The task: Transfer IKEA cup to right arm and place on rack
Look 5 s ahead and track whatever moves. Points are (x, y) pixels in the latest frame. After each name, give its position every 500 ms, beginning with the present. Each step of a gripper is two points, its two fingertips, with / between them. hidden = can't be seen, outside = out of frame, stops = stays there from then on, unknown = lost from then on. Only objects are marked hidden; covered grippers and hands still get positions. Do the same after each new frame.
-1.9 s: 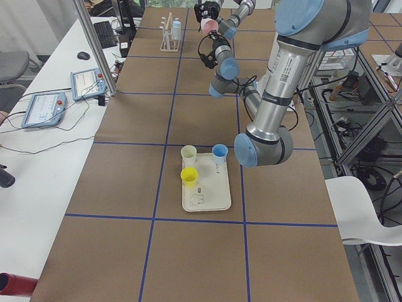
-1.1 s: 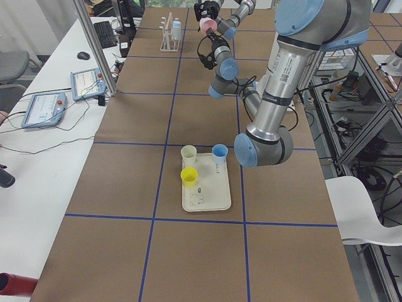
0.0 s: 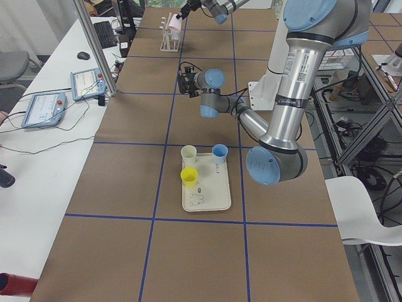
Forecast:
pink cup: (175, 23) (176, 20) (177, 16) (178, 14) (178, 17) (177, 20) stops
robot's left gripper: (184, 97)/(181, 80) (182, 101)/(180, 85) (182, 102)/(180, 85) (183, 102)/(180, 85) (183, 101)/(180, 85) (179, 104)/(177, 87) (165, 130)/(167, 114) (171, 162)/(175, 147) (184, 177)/(186, 161) (190, 189)/(191, 171) (191, 190)/(191, 178)
robot's right gripper: (175, 12)/(175, 12) (180, 7)/(180, 4) (182, 12)/(182, 8) (180, 13)/(180, 10) (180, 14)/(180, 11) (177, 15)/(178, 10) (177, 15)/(178, 11) (179, 15)/(180, 13) (181, 17)/(181, 15) stops

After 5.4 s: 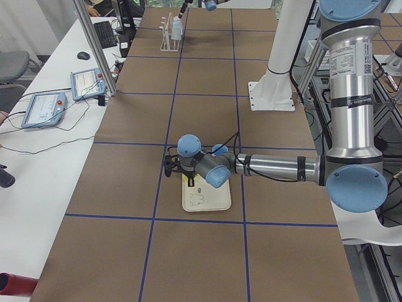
yellow cup: (189, 176) (179, 159) (171, 126) (173, 73) (182, 61) (192, 48) (197, 41) (201, 37) (204, 36) (206, 35) (208, 35)
robot's left gripper: (192, 180)/(192, 179) (180, 167)/(180, 167) (175, 123)/(175, 123) (178, 79)/(178, 79) (184, 63)/(184, 62) (195, 54)/(195, 54) (206, 47)/(206, 46) (208, 42)/(207, 42) (209, 41)/(209, 41) (212, 40)/(211, 40) (213, 40)/(213, 40)
robot's right gripper: (181, 19)/(182, 17) (180, 20)/(181, 19) (181, 20)/(184, 23) (185, 16)/(189, 24) (188, 15)/(193, 27) (198, 18)/(203, 34) (203, 21)/(208, 37) (205, 22)/(209, 38) stops

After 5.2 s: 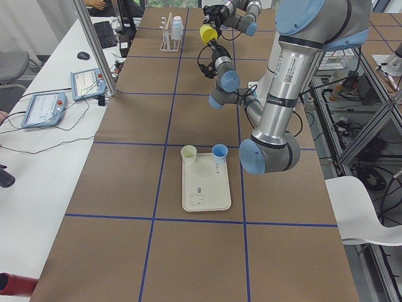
yellow cup: (209, 35) (210, 35) (206, 35) (193, 32) (169, 27) (155, 20) (154, 19) (158, 22) (159, 26) (161, 30) (161, 32)
robot's left gripper: (214, 40)/(213, 40) (215, 40)/(215, 40) (218, 45)/(211, 37) (206, 60)/(199, 45) (185, 91)/(182, 74) (175, 118)/(175, 102) (174, 128)/(174, 112) (174, 128)/(174, 112) (176, 133)/(176, 117) (186, 150)/(184, 135) (192, 164)/(190, 151)
robot's right gripper: (206, 24)/(210, 40) (205, 27)/(209, 39) (204, 27)/(208, 39) (194, 31)/(196, 40) (169, 24)/(171, 27) (152, 16)/(155, 14) (152, 18)/(155, 15) (157, 20)/(160, 17) stops

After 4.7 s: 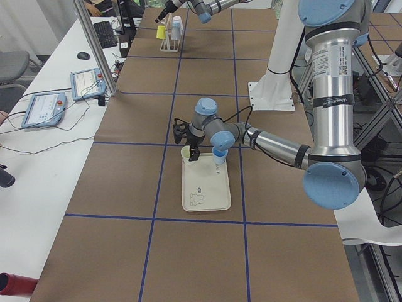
cream cup: (188, 155) (188, 155) (186, 141) (182, 117) (186, 96) (191, 76) (195, 55) (200, 50) (205, 46) (205, 43) (197, 41)
robot's left gripper: (191, 160)/(188, 145) (193, 162)/(192, 152) (193, 153)/(193, 153) (188, 125)/(188, 125) (189, 87)/(189, 86) (194, 73)/(193, 73) (200, 60)/(200, 60) (206, 54)/(206, 53) (212, 50)/(212, 50) (215, 49)/(214, 49) (217, 52)/(212, 47)
robot's right gripper: (158, 22)/(162, 18) (158, 23)/(162, 19) (161, 28)/(165, 26) (174, 34)/(179, 38) (192, 35)/(196, 45) (203, 35)/(206, 49) (205, 34)/(209, 49) (203, 34)/(208, 49) (204, 34)/(208, 49) (205, 36)/(208, 49) (205, 37)/(208, 48)

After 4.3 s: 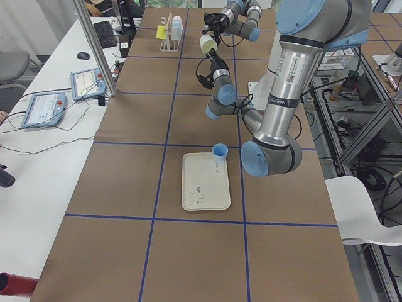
cream cup: (208, 44) (200, 42) (192, 39) (183, 35) (171, 24) (158, 14) (156, 12) (158, 14) (160, 16) (162, 17) (163, 21)
robot's left gripper: (214, 49)/(213, 49) (215, 49)/(215, 49) (218, 58)/(210, 48) (203, 81)/(198, 65) (182, 103)/(180, 86) (168, 121)/(167, 104) (166, 129)/(165, 112) (168, 134)/(167, 116) (170, 134)/(169, 117) (171, 135)/(170, 118) (178, 152)/(179, 136)
robot's right gripper: (204, 35)/(208, 49) (205, 38)/(208, 49) (199, 33)/(202, 44) (179, 30)/(180, 36) (161, 21)/(163, 21) (153, 10)/(156, 7) (155, 10)/(158, 7) (156, 14)/(159, 10) (158, 15)/(162, 12) stops

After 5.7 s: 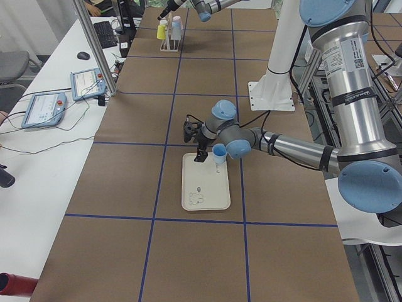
blue cup: (220, 154) (220, 154) (219, 154) hidden hidden hidden hidden (193, 55) (198, 48) (204, 46) (211, 44)
robot's left gripper: (197, 160)/(196, 143) (216, 163)/(214, 147) (221, 163)/(219, 152) (221, 155)/(221, 154) (217, 125)/(217, 125) (203, 80)/(203, 80) (195, 66)/(195, 65) (199, 60)/(198, 60) (204, 53)/(203, 53) (210, 51)/(210, 51) (215, 50)/(215, 50)
robot's right gripper: (160, 20)/(164, 16) (163, 20)/(165, 17) (165, 18)/(168, 17) (169, 18)/(172, 20) (182, 29)/(186, 35) (193, 39)/(198, 47) (202, 42)/(207, 53) (205, 36)/(210, 49) stops

